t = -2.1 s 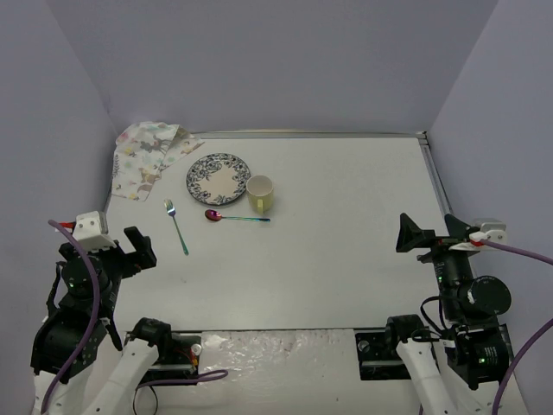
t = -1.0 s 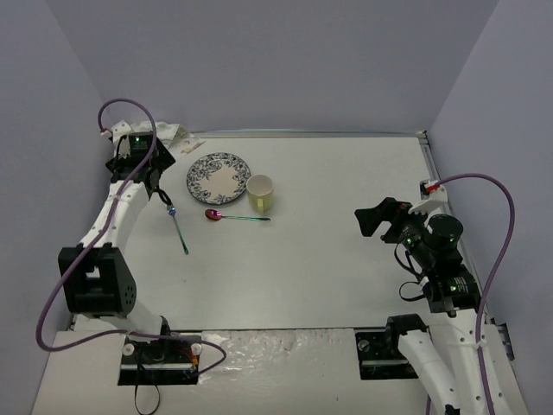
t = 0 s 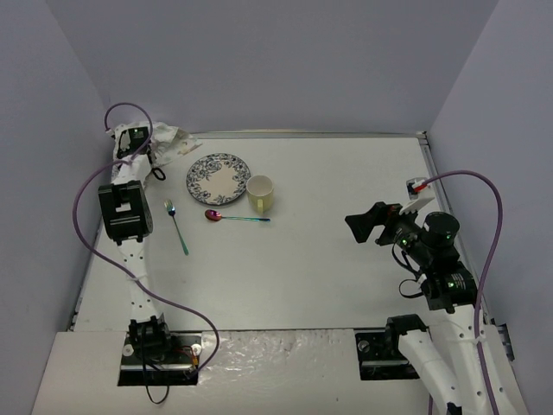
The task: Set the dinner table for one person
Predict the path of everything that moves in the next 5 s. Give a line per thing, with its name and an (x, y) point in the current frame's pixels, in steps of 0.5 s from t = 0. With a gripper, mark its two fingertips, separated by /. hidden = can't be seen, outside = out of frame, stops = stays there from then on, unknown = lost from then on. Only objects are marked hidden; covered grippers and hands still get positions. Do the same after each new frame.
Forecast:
animal-print cloth placemat: (147, 155) (148, 152) (172, 144) (296, 223) (325, 199) (334, 223) (341, 250) (343, 255) (342, 251) (327, 233) (319, 227)
robot's left gripper: (137, 169)/(143, 165) (137, 155)/(138, 154) (181, 97)/(182, 97) (286, 169)/(288, 169) (329, 178)/(332, 180) (283, 236)/(302, 248) (285, 260)/(304, 265) (299, 257)/(313, 260) (304, 255)/(305, 255) (319, 164)/(321, 165) (311, 167)/(313, 168)
robot's right gripper: (347, 217)/(375, 213) (349, 215)/(377, 212) (363, 201)/(394, 200) (381, 205)/(414, 208) (387, 208)/(422, 213) (371, 218)/(404, 227) (367, 227)/(397, 240) (368, 225)/(398, 239) (367, 226)/(397, 239) (366, 224)/(396, 238) (354, 241)/(380, 255)

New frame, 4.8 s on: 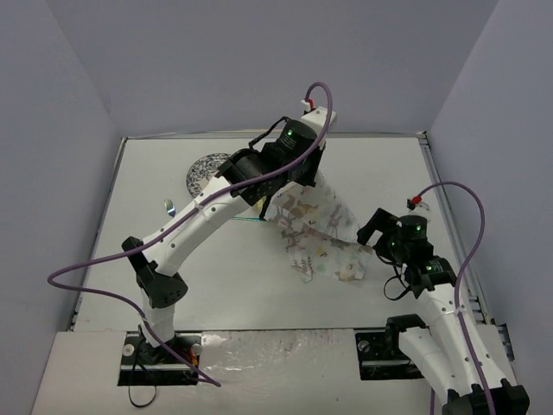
animal-print cloth placemat: (321, 227) (318, 227) (314, 226) (311, 225) (324, 207) (370, 164) (345, 224) (336, 267) (333, 278) stops
robot's left gripper: (313, 168)/(315, 169) (310, 165)/(312, 166) (306, 160)/(308, 161) (302, 158)/(304, 159) (285, 139)/(286, 139) (300, 107)/(301, 107) (287, 211)/(288, 211) (264, 253)/(265, 254) (239, 275)/(245, 277) (224, 241)/(252, 243) (240, 240)/(264, 240)
robot's right gripper: (359, 232)/(387, 245) (354, 244)/(379, 259) (345, 255)/(368, 270) (354, 264)/(361, 269) (395, 207)/(397, 208) (484, 162)/(486, 163) (431, 212)/(434, 214) (385, 240)/(402, 246) (382, 232)/(406, 247) stops

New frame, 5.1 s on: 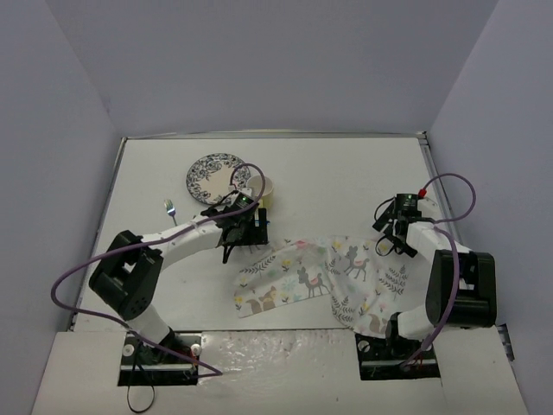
animal-print cloth placemat: (330, 279) (329, 278) (327, 277) (327, 268) (336, 255) (345, 242) (347, 239) (347, 239) (347, 239) (347, 236) (350, 232)
robot's left gripper: (239, 241)/(263, 239) (242, 239)/(254, 237) (250, 240)/(251, 240) (258, 209)/(260, 210) (286, 161)/(288, 161) (279, 170)/(306, 183) (292, 208)/(316, 220) (301, 232)/(317, 240) (299, 242)/(312, 248) (301, 244)/(306, 246) (300, 247)/(303, 248)
robot's right gripper: (382, 230)/(406, 249) (385, 229)/(405, 246) (392, 239)/(394, 240) (406, 227)/(407, 229) (451, 215)/(452, 217) (420, 207)/(441, 230) (378, 211)/(401, 221) (354, 190)/(375, 193) (328, 192)/(346, 191) (338, 190)/(339, 190) (361, 151)/(377, 150)

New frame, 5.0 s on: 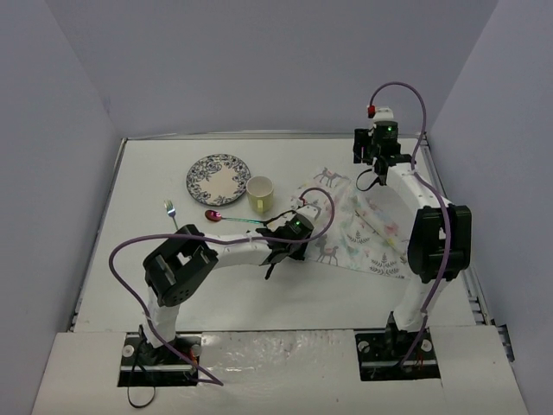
animal-print cloth placemat: (350, 232) (340, 232) (338, 232) (337, 231) (335, 228) (334, 228) (338, 228) (356, 229) (364, 230) stops
robot's left gripper: (298, 247)/(301, 248) (271, 235)/(279, 238) (305, 233)/(321, 241) (306, 241)/(321, 248) (303, 233)/(317, 238) (303, 233)/(317, 238) (303, 234)/(316, 238) (306, 251)/(318, 258) (301, 249)/(318, 260) (220, 197)/(254, 203) (167, 211)/(202, 210)
robot's right gripper: (362, 153)/(382, 152) (400, 205)/(421, 217) (379, 227)/(398, 239) (381, 234)/(400, 246) (374, 235)/(392, 246) (371, 238)/(380, 244) (382, 241)/(383, 242) (447, 188)/(449, 189) (411, 194)/(426, 202) (327, 193)/(347, 189) (303, 194)/(322, 187)

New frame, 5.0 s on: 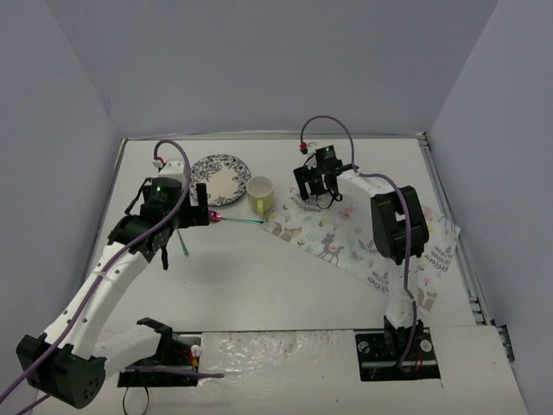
animal-print cloth placemat: (363, 233) (364, 232) (367, 225) (368, 220) (366, 219) (365, 220) (362, 217) stops
robot's left gripper: (169, 210)/(204, 209) (158, 210)/(194, 207) (154, 210)/(190, 206) stops
robot's right gripper: (303, 194)/(322, 187) (300, 179)/(319, 174) (314, 162)/(334, 163) (319, 154)/(338, 158) (322, 164)/(344, 165) (324, 217)/(348, 215) (309, 212)/(331, 211) (298, 208)/(321, 208) (325, 220)/(352, 223) (335, 250)/(362, 258) (332, 249)/(358, 260)

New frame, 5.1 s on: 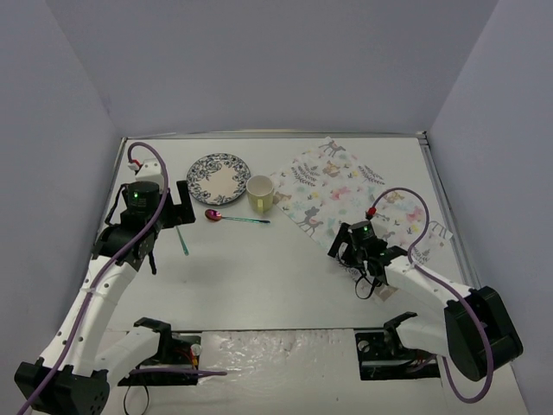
floral-rimmed plate: (219, 179) (219, 179) (219, 179) (219, 179) (219, 179) (219, 179) (220, 178) (218, 176) (209, 160) (236, 146) (291, 164)
robot's left gripper: (153, 211)/(189, 206) (157, 211)/(191, 206) (173, 215)/(204, 206) (173, 212)/(194, 195) (185, 208)/(198, 193) (194, 195)/(202, 182) (198, 190)/(201, 186) (197, 190)/(197, 189) (178, 164)/(179, 162) (210, 150)/(211, 148) (287, 182)/(289, 181)
robot's right gripper: (331, 251)/(357, 262) (333, 247)/(361, 258) (339, 206)/(370, 214) (332, 216)/(361, 216) (322, 222)/(349, 218) (320, 222)/(348, 218) (320, 223)/(347, 219) (320, 226)/(347, 222) (321, 225)/(347, 222) (329, 215)/(356, 212) (342, 223)/(370, 219)

